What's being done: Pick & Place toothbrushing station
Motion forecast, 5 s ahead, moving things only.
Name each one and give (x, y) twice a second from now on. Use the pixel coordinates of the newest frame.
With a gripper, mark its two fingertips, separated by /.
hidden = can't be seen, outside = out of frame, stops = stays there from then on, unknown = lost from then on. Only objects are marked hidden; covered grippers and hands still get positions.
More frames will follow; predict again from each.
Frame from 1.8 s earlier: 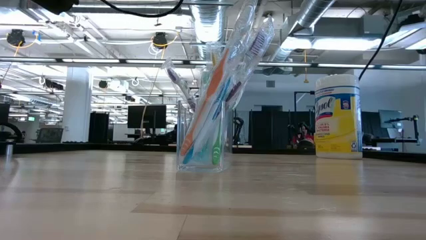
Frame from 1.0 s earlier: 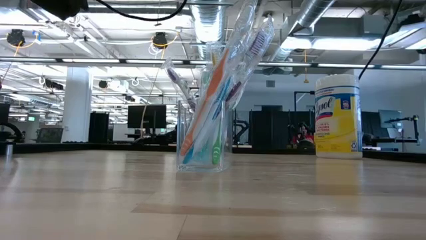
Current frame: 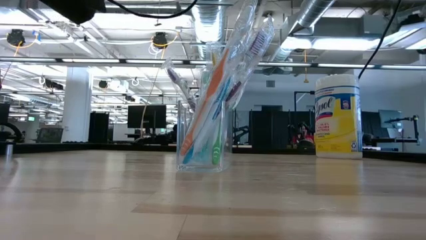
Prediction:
teal translucent tube: hidden hidden hidden hidden hidden hidden (212, 7) (203, 26) (201, 47) (201, 67) (202, 79)
robot's left gripper: outside outside outside outside outside outside outside (215, 5)/outside (213, 31)/(214, 25) (214, 54)/(215, 50) (216, 71)/(217, 68)
robot's right gripper: outside outside outside outside outside (254, 6)/(250, 17) (259, 21)/(256, 29) stops

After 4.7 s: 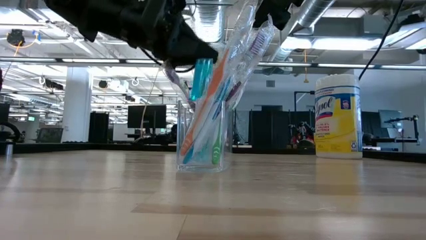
teal translucent tube: (201, 75) (202, 82) (203, 90) (202, 102) (204, 103) (203, 113) (204, 135) stops
robot's left gripper: (216, 60)/(217, 56) (216, 73)/(218, 69) (220, 72)/(221, 68) (225, 89)/(225, 86) (225, 87)/(225, 83) (225, 86)/(226, 82) (227, 61)/(228, 56) (224, 47)/(225, 41) (220, 24)/(220, 16) (208, 19)/(207, 11) (190, 11)/(188, 4)
robot's right gripper: (256, 20)/(254, 28) (256, 20)/(254, 28) (256, 20)/(254, 28) (256, 20)/(254, 28) (257, 20)/(254, 28) (257, 20)/(254, 28) (249, 11)/(246, 18) (268, 17)/(267, 20) (288, 24)/(286, 27) (298, 44)/(296, 47) (307, 50)/(306, 53)

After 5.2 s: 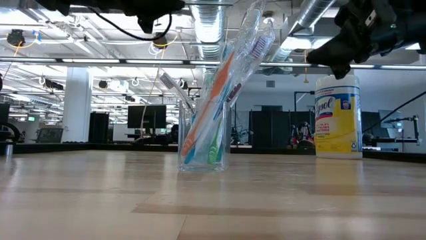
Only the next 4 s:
robot's left gripper: (185, 5)/outside (179, 6)/outside (161, 13)/(159, 5) (122, 10)/(118, 2) (117, 23)/(113, 16) (118, 38)/(114, 31) (118, 39)/(115, 32) (118, 31)/(114, 24) unknown
robot's right gripper: (308, 55)/(307, 58) (315, 49)/(314, 51) (347, 25)/(344, 28) (342, 29)/(340, 32) (342, 26)/(340, 30) (342, 26)/(340, 30) (342, 31)/(340, 35) (343, 33)/(340, 37) unknown

